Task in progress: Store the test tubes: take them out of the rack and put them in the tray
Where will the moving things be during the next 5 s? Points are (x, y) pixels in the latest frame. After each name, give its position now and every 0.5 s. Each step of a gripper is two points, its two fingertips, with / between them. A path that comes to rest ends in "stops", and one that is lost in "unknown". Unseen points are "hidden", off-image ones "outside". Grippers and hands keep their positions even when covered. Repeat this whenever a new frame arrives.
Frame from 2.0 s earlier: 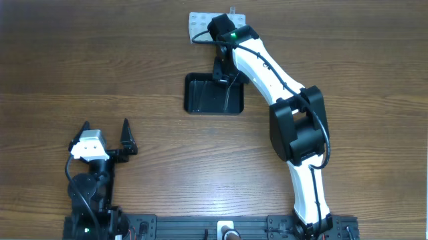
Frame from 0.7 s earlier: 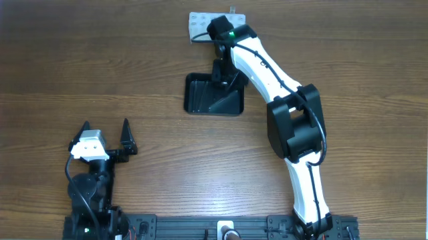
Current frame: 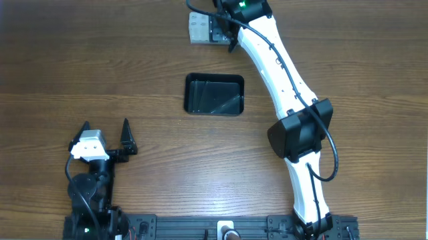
clear test tube: hidden (232, 19) (232, 19) hidden hidden hidden hidden hidden hidden hidden (242, 34)
right gripper: (215, 40)/(241, 43) (223, 24)/(248, 27) (223, 17)/(249, 20) (220, 17)/(246, 19) (219, 17)/(245, 19) (228, 16)/(236, 17) (229, 16)/(234, 17) (228, 17)/(232, 17) (226, 17)/(231, 17) (231, 12)/(236, 12) (240, 19)/(245, 20)

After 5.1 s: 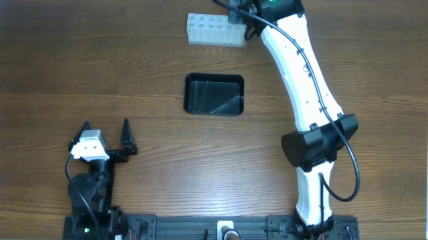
clear test tube: (242, 34) (235, 59) (233, 71) (230, 82) (228, 92) (227, 93) (228, 96) (232, 97) (235, 97) stops
right gripper: (242, 21)/(247, 22) (235, 47)/(240, 48) (233, 58)/(238, 59) (231, 69)/(235, 70) (228, 78)/(233, 79) (227, 79)/(232, 80) (224, 80)/(234, 82) (217, 81)/(238, 84) (216, 76)/(246, 81) (257, 59)/(294, 65) (301, 54)/(344, 59)

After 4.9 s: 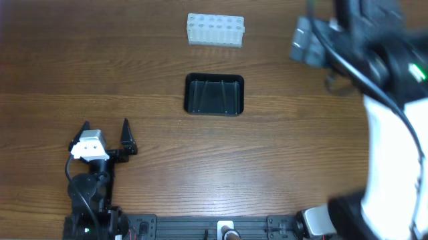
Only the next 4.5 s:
right gripper: (298, 43)/(341, 50) (312, 97)/(358, 95) (300, 108)/(344, 103) (289, 119)/(331, 111) (277, 130)/(318, 119) (286, 123)/(328, 117) stops

